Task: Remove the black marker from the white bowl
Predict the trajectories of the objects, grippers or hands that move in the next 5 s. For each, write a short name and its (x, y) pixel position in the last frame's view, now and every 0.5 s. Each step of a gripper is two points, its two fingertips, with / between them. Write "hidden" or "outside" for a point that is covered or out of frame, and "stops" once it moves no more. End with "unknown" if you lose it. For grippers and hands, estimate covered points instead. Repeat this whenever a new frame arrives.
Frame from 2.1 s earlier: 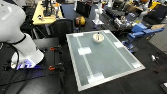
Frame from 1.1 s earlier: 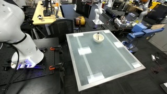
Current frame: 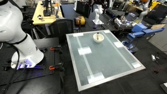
gripper: (104, 13)/(93, 12) (101, 15)/(92, 13) (103, 16)/(93, 15) (103, 20)/(94, 20) (99, 25)/(91, 25) (98, 30)/(90, 30) (98, 30)/(90, 30) (99, 32)/(91, 32) (99, 33)/(93, 33) (100, 34)/(95, 34) (100, 35)/(95, 35)

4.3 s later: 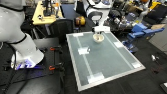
black marker: (98, 36) (98, 36) (98, 36) (98, 36) (98, 37) (99, 37) (100, 37) (101, 37) (99, 44) (95, 49) (93, 52)
gripper: (100, 34)/(94, 34) (100, 35)/(95, 35) (100, 36)/(95, 36) (99, 36)/(96, 36) (99, 36)/(97, 36) (100, 35)/(99, 35) (102, 31)/(100, 31) (104, 33)/(102, 33) (102, 43)/(101, 42) (97, 48)/(96, 47) (95, 52)/(94, 51)

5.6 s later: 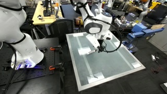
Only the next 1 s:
gripper: (99, 52)/(94, 47) (104, 45)/(97, 40) (104, 40)/(97, 36)

